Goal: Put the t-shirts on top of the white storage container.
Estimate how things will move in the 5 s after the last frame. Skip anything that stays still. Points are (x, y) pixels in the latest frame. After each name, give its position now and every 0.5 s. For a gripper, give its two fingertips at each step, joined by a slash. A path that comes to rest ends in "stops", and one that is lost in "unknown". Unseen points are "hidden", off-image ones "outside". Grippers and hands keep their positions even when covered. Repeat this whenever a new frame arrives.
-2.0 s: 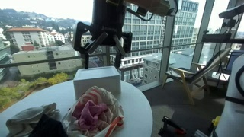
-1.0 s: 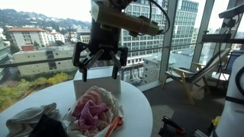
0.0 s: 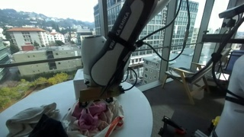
magenta pink t-shirt: (89, 115) (88, 117) (88, 119) (89, 116) (91, 91) (96, 50) (96, 56) (96, 64) (96, 72) (92, 73) (89, 72)
gripper: (106, 108)/(88, 112) (98, 113)/(81, 117) (89, 118)/(81, 120) (89, 115)/(87, 115) (93, 77)/(91, 77) (99, 35)/(97, 35) (99, 47)/(97, 47) (96, 53)/(95, 53) (94, 54)/(93, 55) (90, 62)/(88, 62) (84, 69)/(78, 70)

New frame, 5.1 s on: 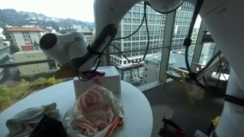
pale peach t-shirt: (95, 121) (95, 121) (95, 121) (95, 121) (95, 121) (95, 122) (95, 123) (95, 124) (97, 121) (98, 100) (99, 75)
white and red plastic bag: (94, 113) (94, 113) (94, 113) (94, 113) (94, 113) (94, 114) (94, 114) (94, 115) (95, 115) (97, 111) (99, 106)
dark navy cloth: (48, 128) (48, 128) (48, 128) (48, 128) (48, 128) (48, 128) (48, 128) (48, 128) (48, 128) (50, 129) (53, 130)
gripper: (81, 69)/(73, 70) (75, 71)/(57, 73) (88, 106)/(65, 111) (103, 116)/(82, 120) (102, 115)/(82, 119) (106, 116)/(89, 120) (102, 122)/(86, 126) (95, 126)/(88, 128) (95, 128)/(91, 128) (96, 101)/(92, 101) (96, 61)/(93, 61)

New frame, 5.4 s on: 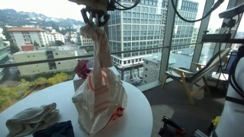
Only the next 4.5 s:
pale peach t-shirt: (100, 55) (103, 53) (106, 51) (109, 50) (108, 53) (105, 62) (103, 66) (101, 67) stops
gripper: (99, 31)/(95, 31) (100, 26)/(97, 25) (107, 28)/(105, 27) (110, 33)/(108, 32) (108, 39)/(107, 38) (104, 52)/(103, 51) (104, 60)/(102, 59) (107, 58)/(100, 55) (108, 54)/(96, 52) (114, 55)/(98, 56)

